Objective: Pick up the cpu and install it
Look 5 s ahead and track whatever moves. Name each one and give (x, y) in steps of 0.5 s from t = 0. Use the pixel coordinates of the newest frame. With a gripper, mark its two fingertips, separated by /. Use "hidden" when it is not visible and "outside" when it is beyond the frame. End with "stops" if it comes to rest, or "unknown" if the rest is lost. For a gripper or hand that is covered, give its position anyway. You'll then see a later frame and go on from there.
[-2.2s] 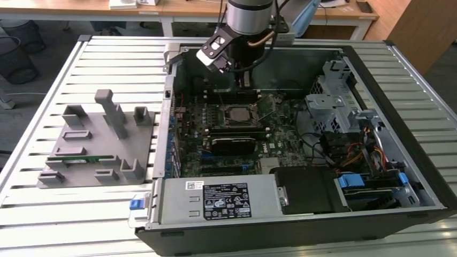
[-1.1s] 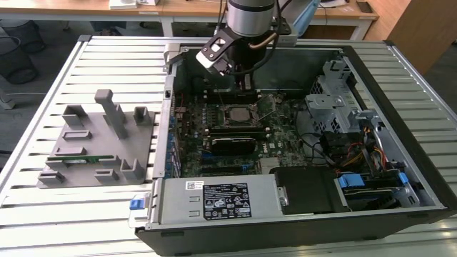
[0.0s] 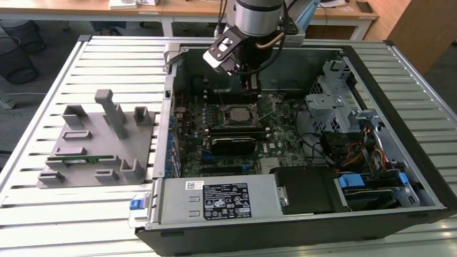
gripper: (245, 102)/(245, 102) (245, 98)/(245, 98) (246, 98)/(246, 97) (250, 98)/(250, 97) (256, 98)/(256, 97) (260, 98)/(260, 98) (262, 98)/(261, 98) (263, 99)/(263, 99) (264, 100)/(264, 100) (266, 100)/(266, 100) (268, 100)/(268, 100)

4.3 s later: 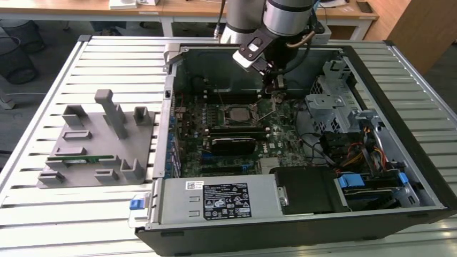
gripper: (265, 100)/(265, 100) (267, 100)/(267, 100) (270, 100)/(270, 100) (272, 101)/(272, 101) (275, 101)/(275, 101) (276, 102)/(276, 101) stops

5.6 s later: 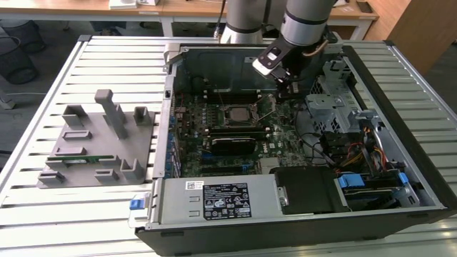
metal CPU socket load plate: (266, 108) (263, 107) (260, 106) (258, 105) (255, 105) (250, 107) (244, 109) (240, 112) stops
gripper: (278, 104)/(278, 104) (276, 103)/(276, 103) (272, 103)/(272, 103) (267, 103)/(267, 103) (264, 103)/(264, 103) (262, 104)/(262, 103) (260, 104)/(260, 104) (258, 104)/(258, 104) (250, 105)/(250, 105) (243, 106)/(243, 106) (239, 107)/(239, 107)

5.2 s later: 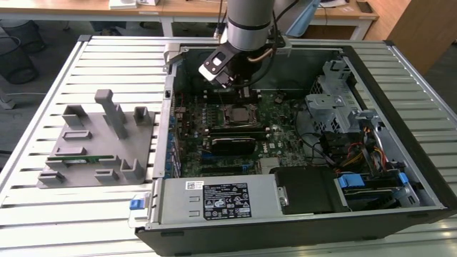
gripper: (238, 107)/(238, 107) (236, 109)/(236, 109) (234, 110)/(234, 110) (232, 111)/(232, 111) (230, 113)/(230, 112) stops

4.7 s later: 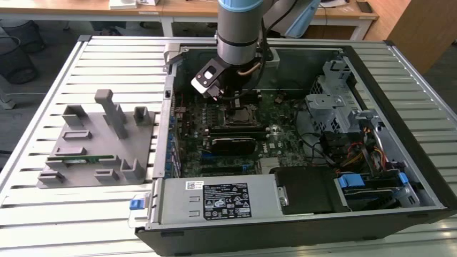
gripper: (230, 115)/(230, 115) (232, 115)/(232, 115) (232, 115)/(232, 114) (234, 113)/(233, 113) (237, 113)/(237, 113) (239, 113)/(239, 113) stops

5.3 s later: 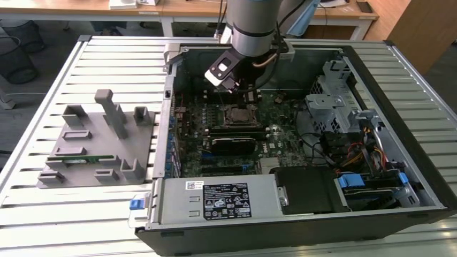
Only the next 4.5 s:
gripper: (241, 110)/(241, 110) (241, 109)/(241, 109) (242, 107)/(241, 107) (242, 104)/(242, 104) (242, 101)/(242, 100) stops

